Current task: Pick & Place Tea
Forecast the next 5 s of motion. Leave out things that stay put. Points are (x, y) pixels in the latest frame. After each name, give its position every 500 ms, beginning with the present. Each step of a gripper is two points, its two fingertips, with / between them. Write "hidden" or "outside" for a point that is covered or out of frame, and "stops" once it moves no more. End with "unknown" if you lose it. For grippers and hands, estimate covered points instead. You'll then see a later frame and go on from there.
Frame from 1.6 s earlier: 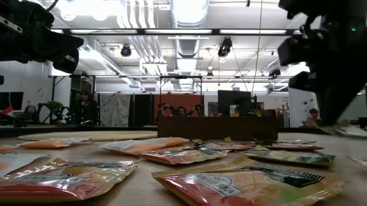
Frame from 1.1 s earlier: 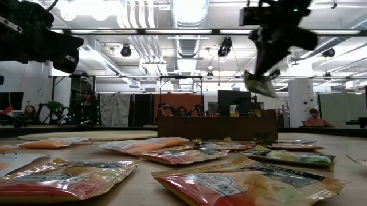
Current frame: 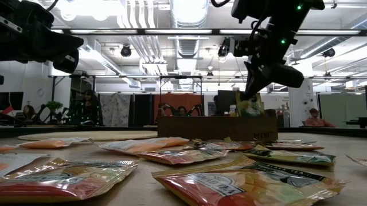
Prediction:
yellow-green tea packet: (249, 107) (248, 111) (247, 115) (246, 116) (246, 118) (245, 119) (245, 120) stops
robot's right gripper: (247, 96)/(247, 96) (249, 100)/(248, 97) (249, 91)/(245, 88) (248, 82)/(247, 82) (248, 106)/(248, 106) (247, 119)/(247, 119) (246, 119)/(246, 119) (245, 118)/(245, 118) (242, 122)/(242, 122) (241, 128)/(241, 128) (237, 120)/(237, 119)

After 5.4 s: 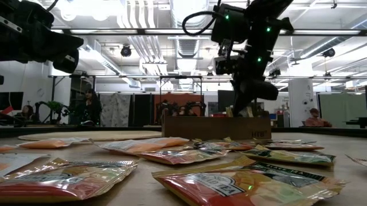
robot's right gripper: (235, 112)/(235, 112) (249, 73)/(249, 73) (287, 80)/(287, 80) (305, 79)/(302, 80) (298, 74)/(277, 76) (337, 71)/(310, 78) outside outside outside outside outside

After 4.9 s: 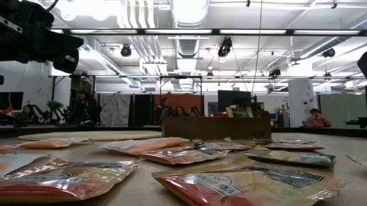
yellow-green tea packet: hidden hidden hidden hidden hidden hidden hidden hidden (323, 88) (275, 87) (252, 92)
robot's right gripper: outside outside outside outside outside outside outside outside outside (271, 81)/(271, 81) (244, 83)/(244, 83)

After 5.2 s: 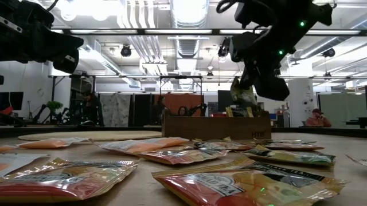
yellow-green tea packet: (243, 94) (244, 103) (245, 109) (244, 112) (243, 115) (241, 117) stops
robot's right gripper: (240, 87)/(240, 87) (241, 95)/(241, 95) (240, 98)/(240, 98) (242, 103)/(242, 101) (243, 105)/(241, 99) (237, 90)/(235, 82) (262, 75)/(259, 69) outside/(340, 49) outside outside outside

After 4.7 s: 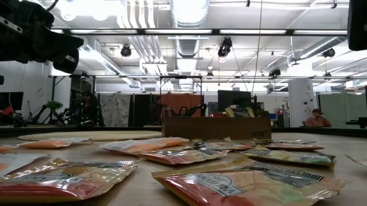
yellow-green tea packet: hidden hidden hidden hidden hidden hidden (335, 113) (263, 85) (244, 93) (245, 98) (248, 105)
robot's right gripper: outside outside outside outside outside outside (325, 98)/(325, 98) (262, 75)/(262, 75) (244, 84)/(244, 84) (246, 88)/(246, 88) (247, 96)/(247, 96)

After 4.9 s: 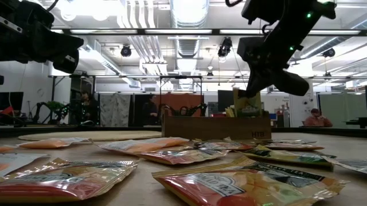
yellow-green tea packet: (248, 105) (247, 107) (246, 112) (245, 116) stops
robot's right gripper: (247, 95)/(247, 95) (247, 99)/(247, 99) (248, 102)/(245, 98) (248, 98)/(243, 91) (244, 74)/(240, 69) (289, 69)/(273, 69) (273, 67)/(257, 66) (264, 86)/(249, 81) (278, 91)/(262, 87) (272, 112)/(256, 108) (275, 127)/(259, 125)

